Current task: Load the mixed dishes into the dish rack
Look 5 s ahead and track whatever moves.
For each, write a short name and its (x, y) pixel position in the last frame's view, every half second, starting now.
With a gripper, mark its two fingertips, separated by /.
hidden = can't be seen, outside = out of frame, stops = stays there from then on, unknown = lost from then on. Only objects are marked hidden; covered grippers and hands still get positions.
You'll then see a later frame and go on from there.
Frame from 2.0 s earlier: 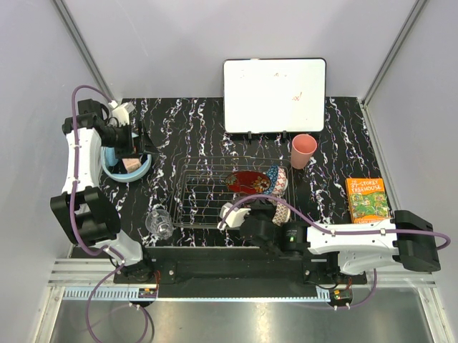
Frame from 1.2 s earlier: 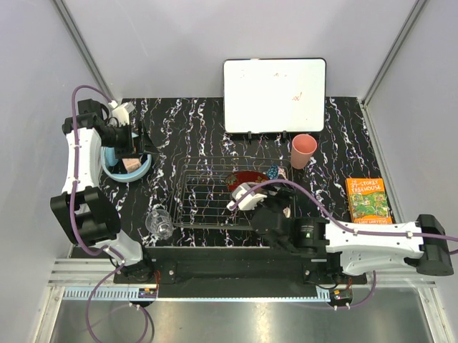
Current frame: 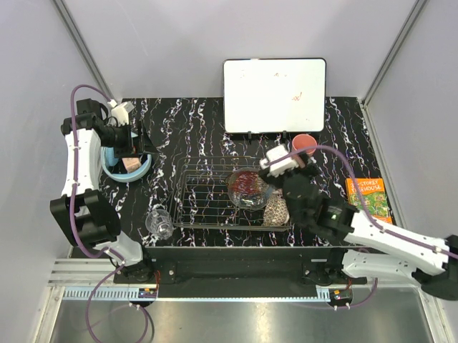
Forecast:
clear glass plate: (250, 188) (250, 188) (250, 188) (250, 188) (250, 188) (250, 188) (248, 187) (253, 180) (249, 195) (249, 199) (250, 202)
robot's right gripper: (276, 165)/(300, 153) (254, 155)/(277, 138) (245, 159)/(261, 140) (243, 176)/(254, 159) (245, 176)/(255, 162) (249, 175)/(253, 170) (255, 174)/(255, 173) (263, 166)/(263, 165) (259, 179)/(259, 179) (253, 188)/(254, 188) (252, 190)/(252, 190)

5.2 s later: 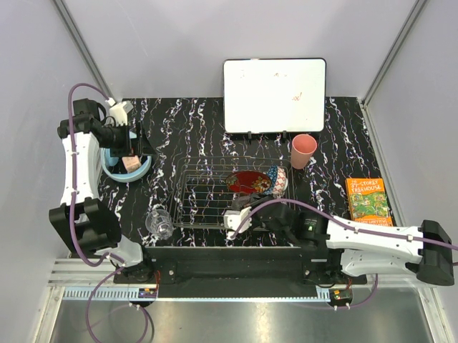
pink plastic cup: (303, 151) (303, 151) (303, 151) (303, 151) (303, 151) (303, 151) (303, 151) (305, 150) (289, 106) (234, 128) (218, 131)
robot's left gripper: (136, 155)/(155, 153) (135, 154)/(155, 154) (132, 156)/(153, 156) (123, 153)/(146, 153) (127, 158)/(149, 155) (120, 150)/(144, 150) (135, 160)/(159, 162) (138, 161)/(162, 164) (138, 134)/(163, 140) (179, 121)/(186, 128) (186, 129)/(187, 133)
robot's right gripper: (251, 195)/(251, 195) (253, 205)/(253, 200) (258, 210)/(265, 185) (276, 169)/(305, 154) (300, 93)/(325, 102) (306, 135)/(324, 151) (313, 149)/(324, 159) (318, 157)/(318, 157) (301, 113)/(301, 113) (243, 139)/(243, 139) (229, 139)/(229, 139)

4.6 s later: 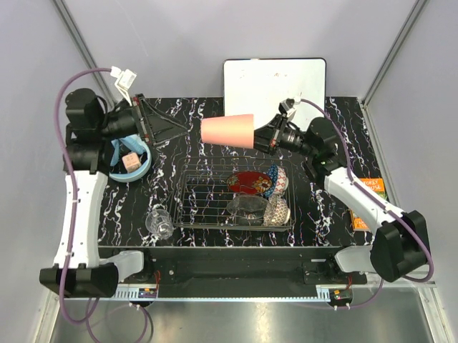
pink plastic cup: (228, 131) (217, 131) (208, 132) (201, 131) (198, 134) (198, 149) (196, 177) (196, 186) (203, 189) stops
robot's left gripper: (181, 123)/(187, 128) (186, 129)/(187, 133) (186, 130)/(187, 137) (187, 131)/(188, 135) (183, 128)/(185, 132) (180, 139)/(193, 145) (185, 167)/(199, 177) (189, 177)/(201, 188) (196, 181)/(207, 193) (192, 176)/(209, 192) (181, 160)/(201, 178)
robot's right gripper: (241, 139)/(241, 139) (228, 139)/(228, 139) (220, 140)/(220, 140) (210, 139)/(210, 139) (204, 145)/(209, 155) (262, 139)/(272, 146) (266, 142)/(277, 149) (266, 143)/(277, 150) (265, 144)/(277, 152) (265, 146)/(277, 154) (266, 146)/(280, 154)

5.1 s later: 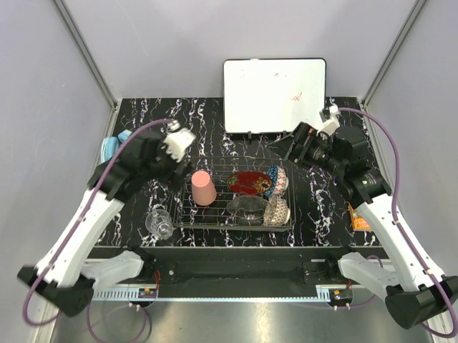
clear drinking glass: (160, 224) (160, 224) (160, 224) (160, 224) (152, 179) (174, 159) (193, 137) (206, 141) (212, 145) stops
robot's left gripper: (166, 159)/(187, 178) (138, 200)/(153, 212) (146, 210)/(157, 222) (156, 217)/(156, 217) (140, 158)/(140, 158) (169, 150)/(169, 150) (186, 134)/(186, 134) (201, 139)/(201, 139) (205, 142)/(205, 142) (205, 139)/(205, 139) (201, 145)/(204, 148)
robot's right gripper: (268, 147)/(283, 154) (266, 151)/(282, 157) (266, 150)/(283, 157) (265, 151)/(281, 158) (234, 161)/(250, 163) (226, 153)/(227, 154) (226, 147)/(221, 153) (221, 135)/(215, 142) (218, 134)/(213, 141) (215, 139)/(210, 147) (212, 142)/(210, 149)

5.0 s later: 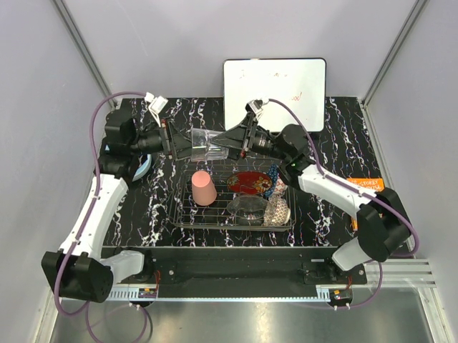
clear drinking glass: (210, 145) (210, 161) (213, 205) (206, 211) (208, 213) (209, 214) (209, 212) (209, 210) stops
robot's left gripper: (201, 145)/(204, 148) (153, 127)/(169, 125) (149, 145)/(172, 145) (145, 150)/(169, 153) (145, 160)/(168, 162) (144, 160)/(168, 162) (144, 159)/(168, 162) (144, 159)/(168, 161) (152, 159)/(176, 164) (173, 157)/(196, 169) (168, 162)/(191, 175)
robot's right gripper: (212, 142)/(210, 149) (209, 161)/(221, 162) (207, 206)/(224, 197) (202, 215)/(218, 203) (204, 218)/(220, 205) (204, 218)/(218, 205) (201, 215)/(215, 202) (201, 213)/(220, 197) (206, 217)/(226, 198) (239, 182)/(265, 174) (245, 182)/(272, 174)

